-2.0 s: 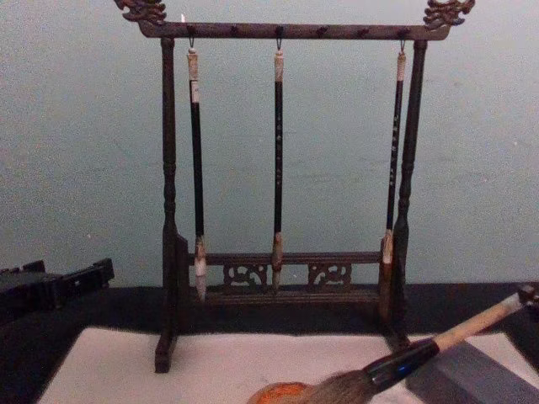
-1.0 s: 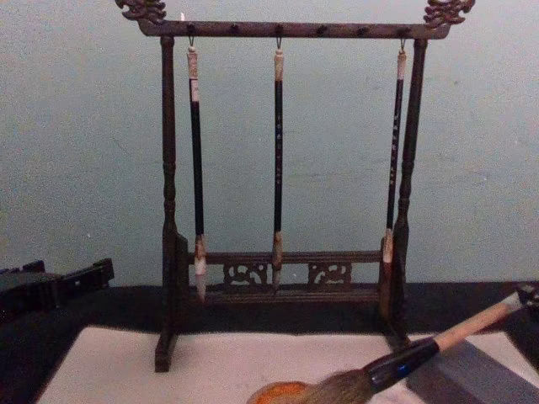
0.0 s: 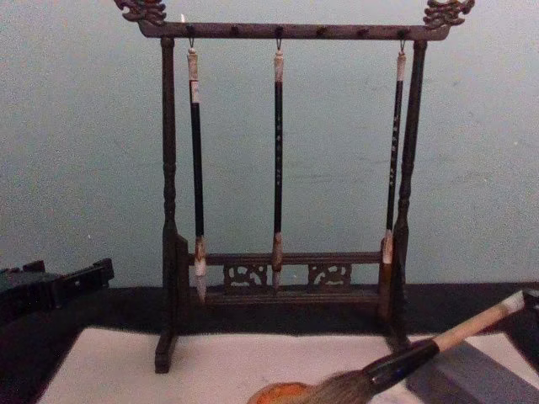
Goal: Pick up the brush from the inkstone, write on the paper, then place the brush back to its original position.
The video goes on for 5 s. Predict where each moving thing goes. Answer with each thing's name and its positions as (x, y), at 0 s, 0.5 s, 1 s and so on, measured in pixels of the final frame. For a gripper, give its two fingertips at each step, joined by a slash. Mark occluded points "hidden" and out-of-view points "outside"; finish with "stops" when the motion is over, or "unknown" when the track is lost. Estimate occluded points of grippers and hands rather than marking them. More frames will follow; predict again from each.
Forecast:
robot's right gripper: (530, 292)/outside (525, 301)/outside (517, 310)/outside (534, 301)/outside (524, 299)/outside (511, 286)/(529, 336) (503, 280)/(519, 332) (497, 288)/(509, 341) (483, 293)/(496, 346) (469, 289)/(484, 341) (469, 291)/(482, 337)

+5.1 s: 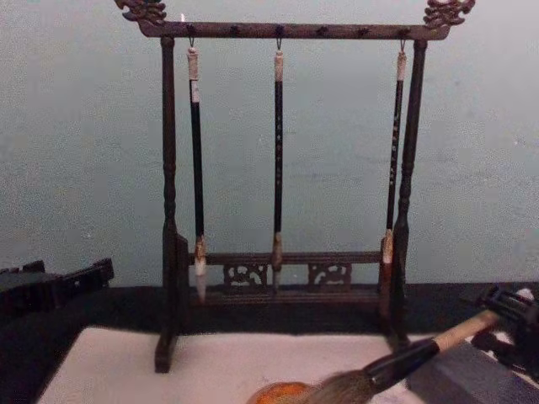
large calligraphy brush with wooden handle: (403, 360) (403, 360) (403, 360) (403, 360) (393, 352) (375, 336) (376, 322) (378, 316) (344, 318) (283, 332) (239, 330)
robot's right gripper: (469, 293)/(481, 336) (473, 307)/(478, 325) (476, 311)/(479, 322) (476, 311)/(479, 321) (464, 288)/(468, 298) (425, 265)/(431, 272) (410, 235)/(417, 241) (395, 202)/(402, 208) (339, 214)/(349, 217) (266, 239)/(279, 240) (218, 225)/(232, 227)

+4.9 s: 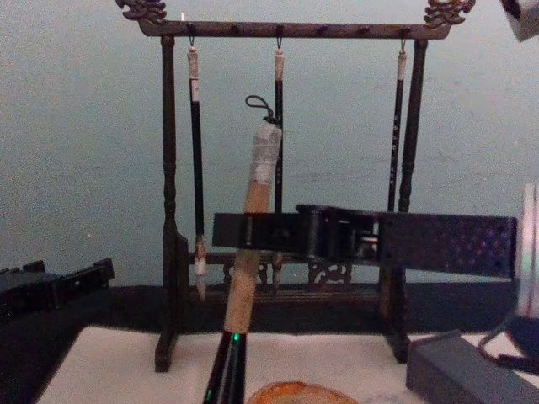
large calligraphy brush with wooden handle: (238, 327) (243, 341) (262, 352) (306, 357) (356, 357) (397, 341) (374, 325) (305, 337) (261, 349) (313, 358) (344, 357)
robot's right gripper: (222, 223)/(236, 224) (226, 250)/(239, 251) (254, 272)/(266, 273) (302, 276)/(313, 277) (369, 291)/(379, 292) (408, 257)/(417, 259) (347, 201)/(356, 205) (269, 224)/(280, 226) (240, 259)/(252, 262) (300, 276)/(310, 278) (372, 284)/(380, 287)

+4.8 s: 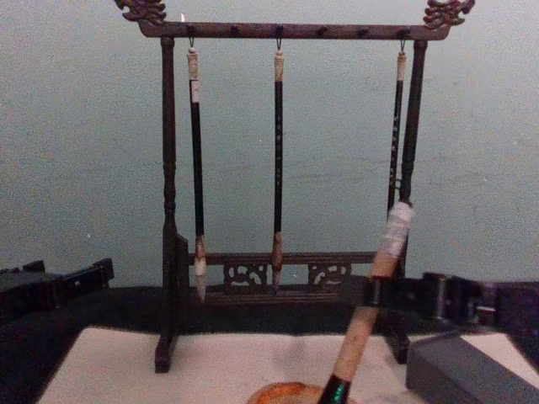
large calligraphy brush with wooden handle: (348, 364) (337, 347) (326, 330) (316, 312) (345, 327) (375, 342) (400, 345) (397, 306) (356, 284) (353, 288) (355, 291)
robot's right gripper: (348, 284)/(357, 287) (407, 266)/(415, 270) (379, 202)/(387, 207) (307, 209)/(317, 214) (306, 265)/(315, 268) (350, 274)/(359, 277) (412, 270)/(420, 273) (396, 196)/(403, 201) (375, 169)/(382, 177) (378, 189)/(386, 198) (385, 198)/(393, 206)

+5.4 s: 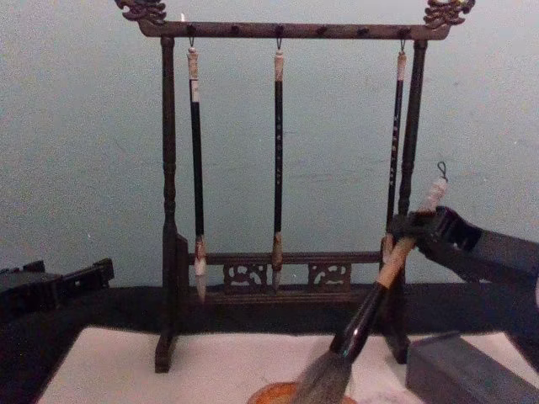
large calligraphy brush with wooden handle: (367, 311) (377, 330) (390, 344) (392, 351) (392, 355) (392, 360) (392, 359) (394, 363) stops
robot's right gripper: (399, 224)/(407, 232) (413, 247)/(421, 255) (434, 268)/(442, 277) (451, 299)/(460, 308) (451, 307)/(460, 316) (443, 305)/(471, 333) (461, 310)/(515, 346) (475, 306)/(534, 332) (492, 313)/outside (503, 295)/outside (439, 275)/(508, 251)

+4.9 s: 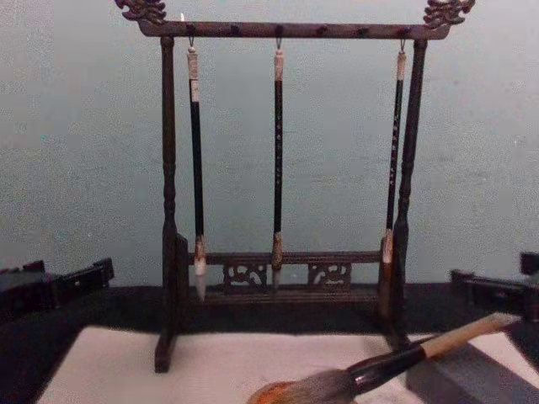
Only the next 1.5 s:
robot's right gripper: (460, 276)/(528, 259) (363, 298)/(430, 256) stops

